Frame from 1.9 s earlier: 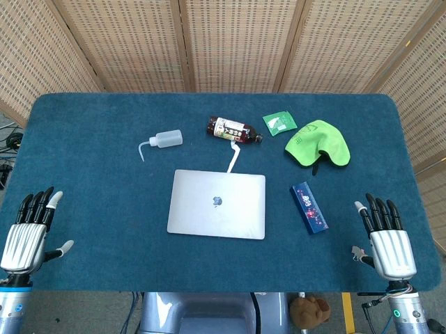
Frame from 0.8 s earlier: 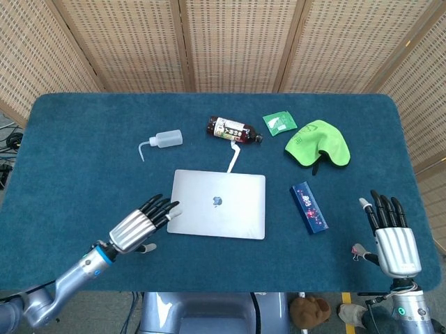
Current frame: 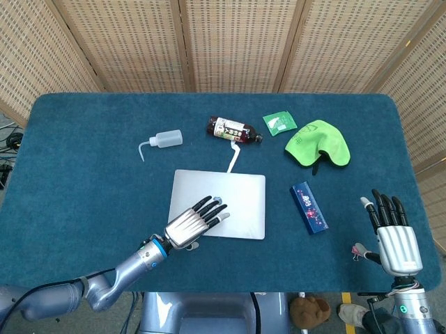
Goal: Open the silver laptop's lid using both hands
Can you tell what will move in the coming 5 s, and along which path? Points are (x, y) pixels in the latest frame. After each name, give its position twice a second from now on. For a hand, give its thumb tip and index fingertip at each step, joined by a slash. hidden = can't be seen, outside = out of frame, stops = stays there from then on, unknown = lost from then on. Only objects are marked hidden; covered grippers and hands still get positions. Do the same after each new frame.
silver laptop: (217, 204) (217, 204) (217, 204) (218, 200) (218, 193) (219, 185) stops
left robot hand: (197, 244)/(229, 214) (206, 241)/(236, 211) (210, 239)/(240, 208) (215, 233)/(239, 206) (213, 223)/(236, 197) (214, 202)/(233, 172) (215, 197)/(233, 166) (214, 196)/(231, 163) (214, 192)/(231, 160) (213, 191)/(230, 159) (213, 191)/(228, 158)
right robot hand: (358, 244)/(363, 199) (360, 244)/(367, 197) (360, 243)/(367, 196) (361, 243)/(368, 196) (360, 243)/(368, 196) (350, 245)/(353, 200) (317, 240)/(311, 218) (290, 231)/(278, 221) (275, 227)/(264, 217) (272, 227)/(259, 217) (270, 226)/(256, 214)

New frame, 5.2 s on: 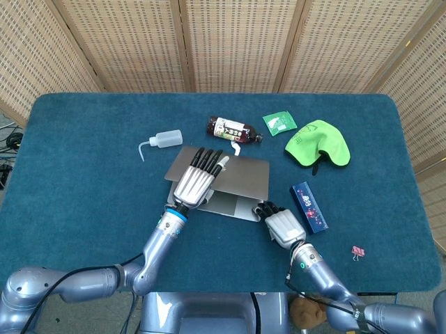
silver laptop: (218, 183) (218, 182) (218, 182) (219, 183) (220, 177) (220, 173) (221, 170) (222, 168) stops
left robot hand: (213, 191)/(228, 157) (210, 185)/(226, 152) (206, 169)/(221, 131) (199, 148)/(210, 112) (190, 133)/(201, 96) (187, 125)/(198, 89) (187, 122)/(198, 87) (191, 117)/(201, 83) (191, 114)/(201, 80) (191, 112)/(201, 75) (189, 111)/(198, 74)
right robot hand: (270, 226)/(254, 212) (268, 226)/(255, 216) (268, 228)/(254, 219) stops

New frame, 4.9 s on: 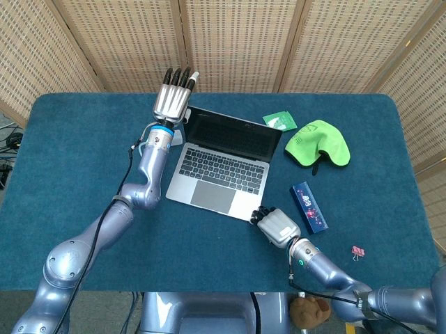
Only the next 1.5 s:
left robot hand: (189, 110)/(197, 72) (176, 114)/(186, 76) (117, 137)/(117, 94) (55, 169)/(43, 125)
right robot hand: (265, 228)/(251, 222) (276, 215)/(262, 202) (323, 203)/(309, 181) (369, 203)/(355, 177)

